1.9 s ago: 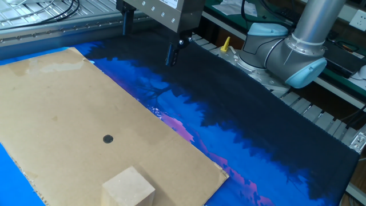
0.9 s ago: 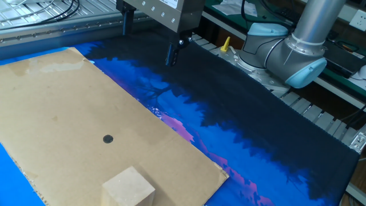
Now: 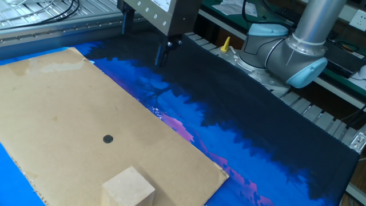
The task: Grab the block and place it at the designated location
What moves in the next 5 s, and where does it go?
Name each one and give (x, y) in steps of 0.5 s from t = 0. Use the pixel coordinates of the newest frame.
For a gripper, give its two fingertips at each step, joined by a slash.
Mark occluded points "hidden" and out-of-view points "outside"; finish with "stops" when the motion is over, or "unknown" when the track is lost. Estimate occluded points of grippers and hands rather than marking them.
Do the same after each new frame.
black two-finger gripper: (126, 34)/(159, 66) (137, 38)/(162, 63) (146, 56)/(159, 69) (155, 72)/(160, 76) (141, 72)/(168, 96) (139, 78)/(171, 102) (138, 82)/(174, 108) (137, 85)/(184, 117) (135, 93)/(181, 127) (132, 97)/(174, 132) (137, 93)/(176, 127)

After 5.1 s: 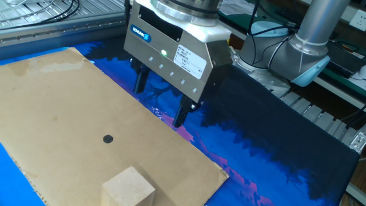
black two-finger gripper: (138, 93)/(177, 126) (138, 102)/(181, 132) (140, 106)/(192, 136) (133, 118)/(194, 158) (121, 137)/(182, 183) (99, 151)/(156, 201) (93, 163)/(148, 205) (92, 176)/(148, 205) (98, 188)/(153, 205) (99, 185)/(151, 205) (104, 182)/(151, 205)

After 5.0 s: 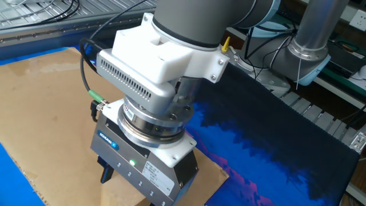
black two-finger gripper: (104, 182)/(151, 205) (106, 183)/(154, 205) (108, 188)/(159, 205) (107, 192)/(163, 205) (102, 195)/(165, 205) (101, 198)/(164, 205) (101, 200)/(161, 205) (100, 196)/(156, 205) (94, 190)/(148, 205) (89, 185)/(138, 205) (96, 180)/(138, 205)

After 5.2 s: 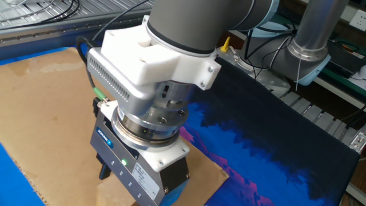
black two-finger gripper: (102, 179)/(140, 205) (101, 183)/(144, 205) (100, 184)/(143, 205) (102, 184)/(142, 205) (105, 185)/(142, 205) (101, 187)/(146, 205) (102, 186)/(145, 205) (105, 185)/(148, 205) (104, 182)/(151, 205) (101, 179)/(145, 205) (99, 176)/(138, 205)

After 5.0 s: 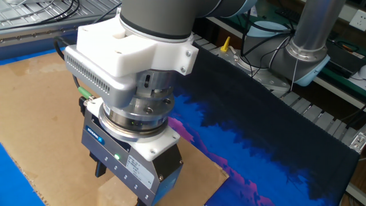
wooden block: (122, 192) (121, 191) (120, 191) (116, 189) (112, 186) (108, 184) (108, 184) (108, 184) (108, 184) (107, 183) (102, 179)
black two-finger gripper: (99, 176)/(138, 205) (98, 176)/(136, 205) (95, 176)/(134, 205) (92, 173)/(131, 205) (88, 169)/(128, 204) (86, 165)/(127, 201) (85, 169)/(132, 203) (84, 175)/(136, 205) (85, 175)/(130, 205) (83, 170)/(123, 205) (77, 157)/(114, 196)

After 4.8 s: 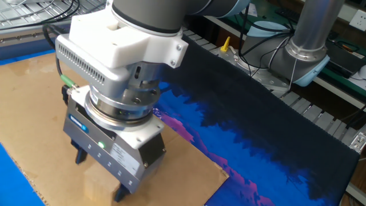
wooden block: (104, 182) (99, 176) stops
black two-finger gripper: (79, 163)/(118, 201) (75, 154)/(111, 194) (74, 167)/(115, 205) (70, 174)/(121, 205) (66, 176)/(122, 205) (63, 176)/(113, 205) (60, 174)/(104, 205) (56, 170)/(99, 204) (51, 163)/(97, 201) (45, 165)/(102, 197) (38, 186)/(112, 202)

